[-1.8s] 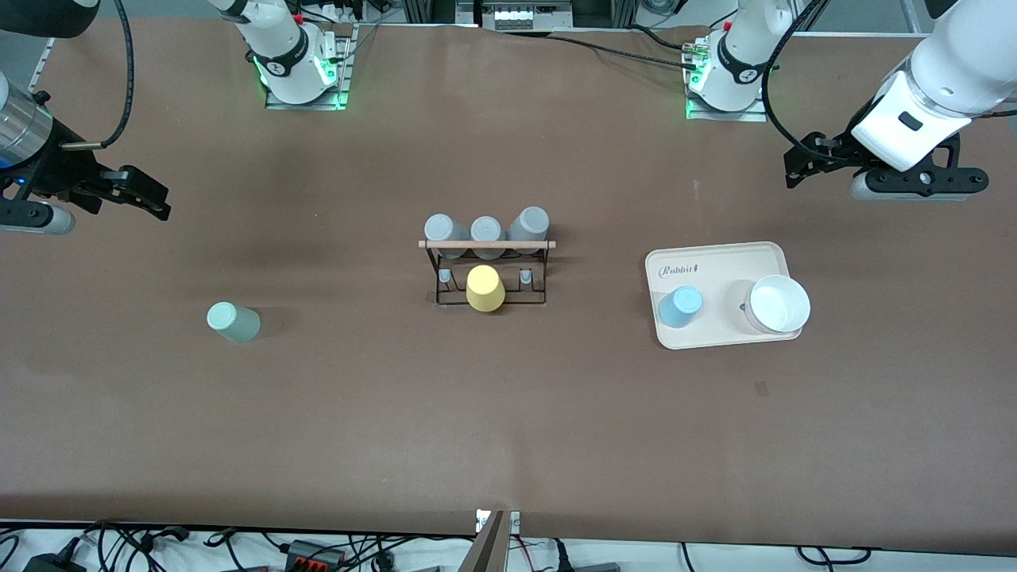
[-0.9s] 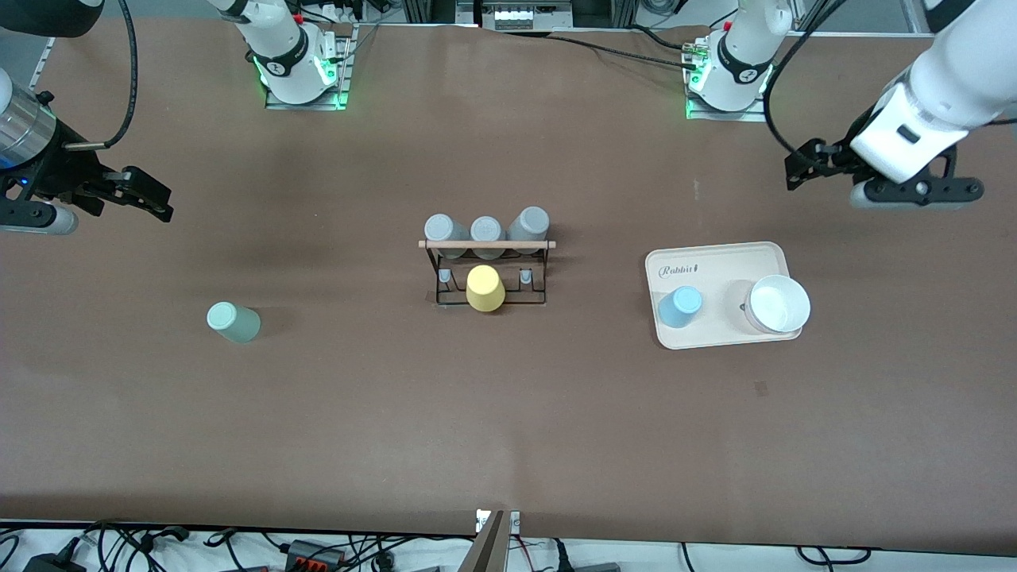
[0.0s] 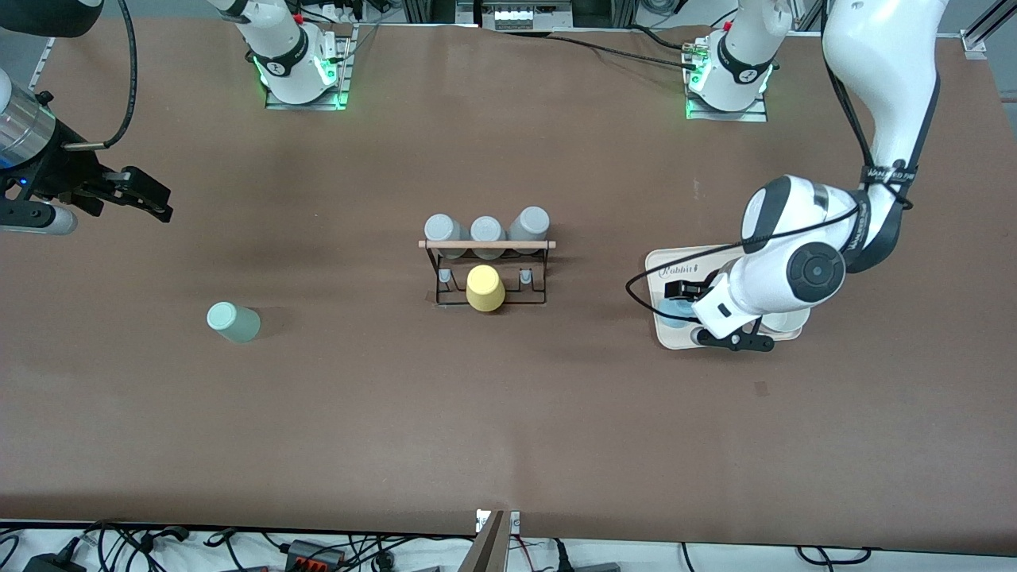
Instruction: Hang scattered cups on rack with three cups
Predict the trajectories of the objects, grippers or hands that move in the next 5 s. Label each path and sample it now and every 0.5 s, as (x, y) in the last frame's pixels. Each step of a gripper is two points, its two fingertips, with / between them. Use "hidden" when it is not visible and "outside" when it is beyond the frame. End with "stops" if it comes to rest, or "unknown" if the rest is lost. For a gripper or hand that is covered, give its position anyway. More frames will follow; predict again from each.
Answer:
light blue cup: (680, 307) (680, 307) (680, 307) (675, 309) (669, 311) (621, 303) (547, 281) (527, 278) hidden hidden hidden
robot's left gripper: (672, 295)/(716, 300) (675, 303)/(720, 309) (664, 304)/(707, 311) (666, 303)/(697, 308) (665, 306)/(695, 310) (612, 295)/(647, 302) (538, 281)/(571, 280) (514, 267)/(547, 267) (504, 267)/(536, 269) (516, 286)/(559, 287) (626, 302)/(680, 295)
robot's right gripper: (103, 210)/(166, 216) (102, 210)/(166, 216) (102, 210)/(166, 216) (102, 210)/(166, 216) (102, 210)/(166, 216) (102, 210)/(166, 216) (102, 210)/(166, 216) (102, 210)/(166, 216) (102, 210)/(166, 216) (100, 210)/(163, 217) (128, 242)/(187, 248)

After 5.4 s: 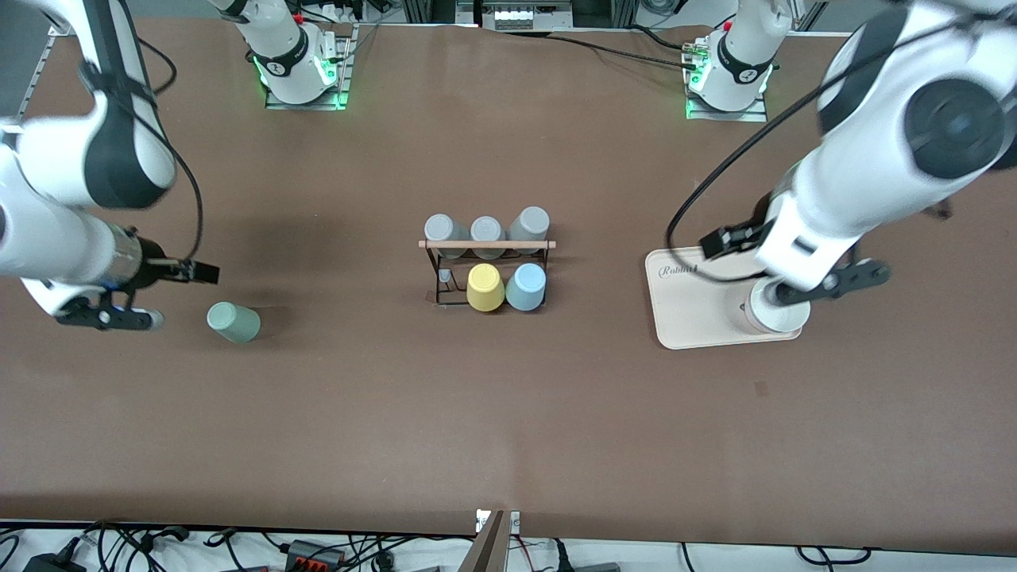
pale green cup: (234, 321) (234, 321) (234, 321) (234, 321) (248, 323) (315, 312) (390, 295) (434, 284) (446, 288) stops
robot's left gripper: (711, 253)/(771, 239) (745, 241)/(803, 231) (761, 224)/(818, 219) (719, 199)/(777, 200) (706, 192)/(763, 194) (709, 196)/(768, 198) (755, 216)/(812, 211) (745, 212)/(803, 203) (734, 208)/(792, 201) (734, 205)/(794, 204) (743, 204)/(803, 205)
robot's right gripper: (162, 274)/(213, 279) (190, 311)/(236, 311) (203, 318)/(248, 317) (208, 319)/(239, 318) (214, 323)/(246, 321) (285, 308)/(318, 308) (368, 282)/(402, 287) (408, 269)/(441, 275) (423, 277)/(454, 283) (418, 280)/(455, 288) (349, 295)/(400, 303)

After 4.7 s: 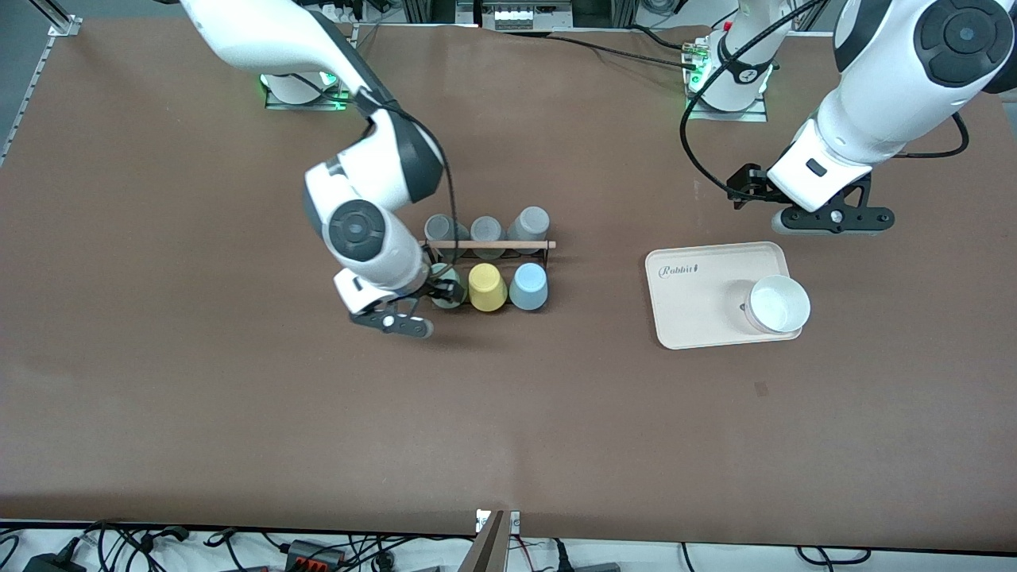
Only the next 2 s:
robot's right gripper: (403, 287)/(448, 297) (291, 294)/(343, 304) (140, 271)/(198, 279) (107, 225)/(167, 232) (108, 206)/(168, 213)

